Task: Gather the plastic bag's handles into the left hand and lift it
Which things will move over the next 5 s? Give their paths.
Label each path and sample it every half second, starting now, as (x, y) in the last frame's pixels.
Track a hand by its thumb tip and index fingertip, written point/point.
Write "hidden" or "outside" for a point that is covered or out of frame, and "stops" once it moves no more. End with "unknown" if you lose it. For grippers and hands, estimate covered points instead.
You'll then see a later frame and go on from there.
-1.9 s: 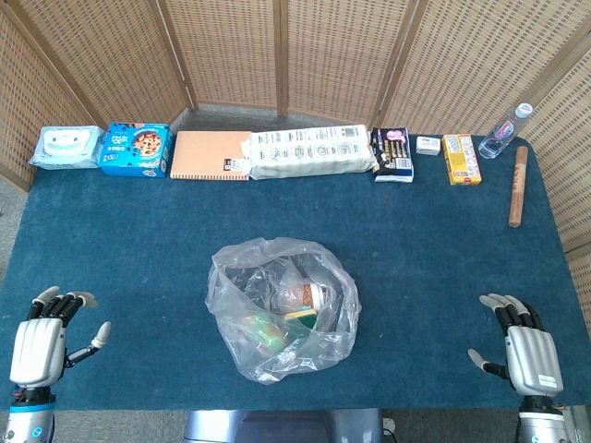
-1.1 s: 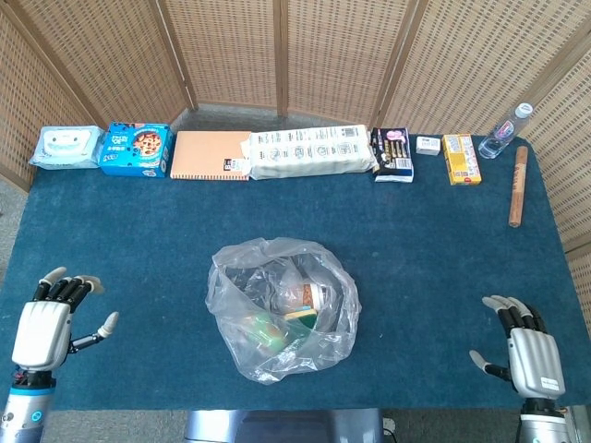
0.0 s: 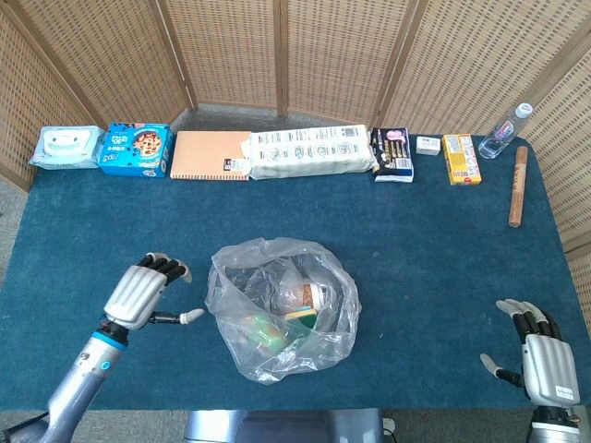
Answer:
clear plastic bag of groceries: (283, 308) (285, 308) (287, 308) (290, 307) (295, 305) (278, 289) (280, 294) (281, 295) (281, 296) (277, 301) (272, 301)
left robot hand: (202, 311)/(189, 281) (236, 315)/(227, 278) (256, 303)/(260, 278) (264, 278)/(275, 266) (228, 239)/(272, 246) (173, 221)/(228, 236) (191, 232)/(244, 238) (204, 237)/(254, 236) (200, 243)/(249, 241) (183, 252)/(235, 254) (160, 256)/(213, 249)
right robot hand: (481, 355)/(497, 303) (488, 357)/(505, 305) (491, 359)/(510, 307) (495, 361)/(514, 309) (492, 359)/(512, 307) (489, 357)/(507, 305) (489, 357)/(508, 305) (490, 357)/(509, 304) (488, 355)/(507, 302) (485, 353)/(502, 301) (482, 352)/(500, 300)

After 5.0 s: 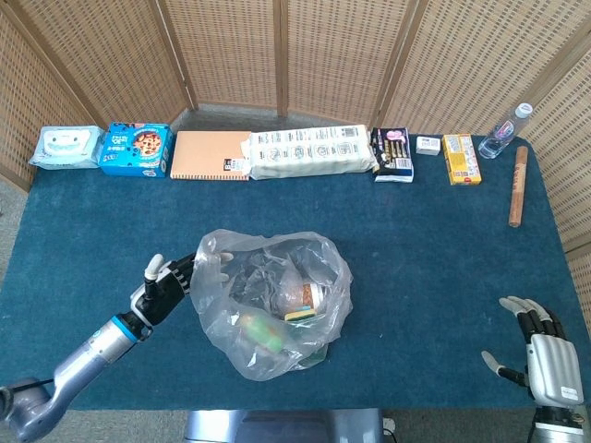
clear plastic bag of groceries: (272, 301) (272, 299) (280, 296) (291, 290) (277, 288) (273, 290) (276, 290) (278, 285) (279, 286) (279, 285) (270, 288)
left robot hand: (160, 256)/(213, 249) (173, 255)/(222, 253) (206, 237)/(253, 244) (214, 214)/(275, 233) (169, 207)/(209, 244) (173, 216)/(209, 253) (199, 222)/(246, 245) (215, 203)/(278, 216) (225, 204)/(284, 220) (219, 192)/(277, 201) (191, 195)/(223, 226)

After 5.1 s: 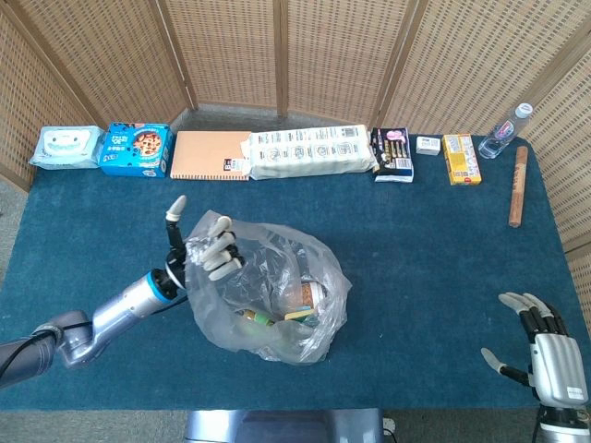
clear plastic bag of groceries: (268, 289) (258, 292) (262, 286) (272, 281) (277, 281) (275, 281) (275, 282) (276, 284) (276, 285) (270, 284) (277, 286)
left robot hand: (184, 197)/(211, 234) (165, 205)/(191, 251) (194, 193)/(226, 237) (218, 176)/(249, 221) (244, 182)/(272, 227) (244, 186)/(269, 229) (247, 197)/(268, 238) (249, 203)/(270, 245) (238, 197)/(261, 240) (211, 192)/(237, 234) (248, 200)/(270, 243)
right robot hand: (482, 349)/(500, 295) (466, 327)/(478, 272) (436, 320)/(443, 267) (401, 320)/(404, 268) (369, 306)/(372, 253) (360, 304)/(366, 256) (353, 301)/(361, 254) (341, 296)/(346, 250) (349, 301)/(348, 256) (384, 295)/(386, 252) (361, 275)/(372, 223)

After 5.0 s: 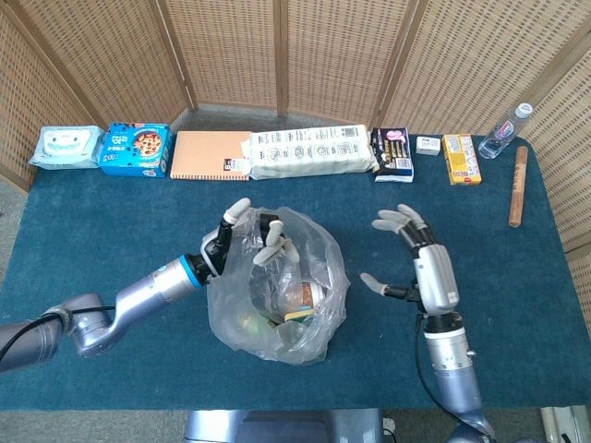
left robot hand: (248, 200)/(270, 243) (250, 194)/(273, 238) (230, 182)/(257, 225) (213, 186)/(238, 228) (221, 185)/(246, 229) (230, 190)/(254, 234) (226, 190)/(250, 234) (229, 193)/(253, 238) (222, 188)/(248, 234) (229, 195)/(254, 238) (249, 209)/(285, 243)
right robot hand: (361, 275)/(372, 223) (336, 288)/(342, 231) (348, 293)/(347, 239) (392, 284)/(390, 229) (372, 294)/(370, 238) (343, 293)/(347, 233) (337, 291)/(352, 223) (343, 280)/(355, 214) (349, 254)/(364, 184) (368, 238)/(385, 167) (369, 235)/(391, 162)

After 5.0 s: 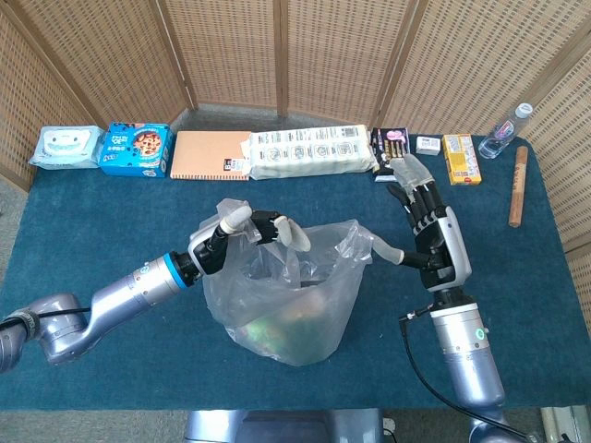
left robot hand: (249, 209)/(285, 243) (274, 222)/(316, 246) (289, 231)/(331, 254) (309, 238)/(348, 258) (326, 243)/(361, 266) (328, 241)/(360, 269) (311, 219)/(346, 258) (296, 207)/(332, 247) (282, 204)/(322, 246) (268, 199)/(311, 241) (264, 188)/(305, 233)
right robot hand: (369, 235)/(391, 162) (361, 237)/(384, 160) (354, 234)/(379, 156) (346, 233)/(372, 154) (334, 232)/(361, 152) (319, 229)/(346, 152) (332, 242)/(341, 160) (333, 224)/(360, 155) (357, 221)/(381, 151) (385, 224)/(413, 158) (403, 243)/(434, 178)

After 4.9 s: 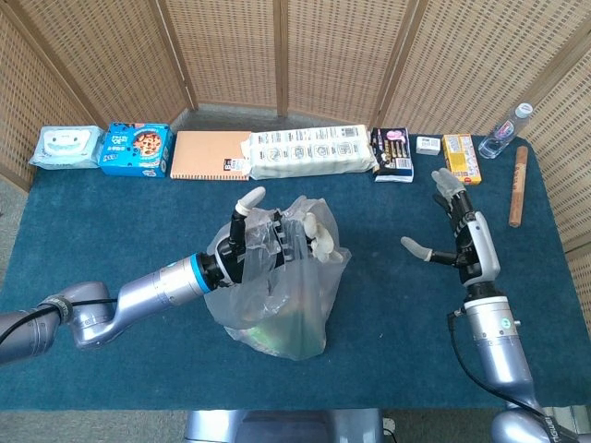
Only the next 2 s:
clear plastic bag of groceries: (278, 279) (278, 274) (283, 263) (293, 243) (298, 232)
left robot hand: (263, 190)/(310, 234) (266, 177)/(286, 225) (276, 169)/(269, 215) (287, 156)/(266, 207) (282, 136)/(260, 195)
right robot hand: (402, 239)/(432, 174) (410, 261)/(440, 198) (421, 281)/(450, 221) (432, 297)/(457, 238) (435, 308)/(459, 246)

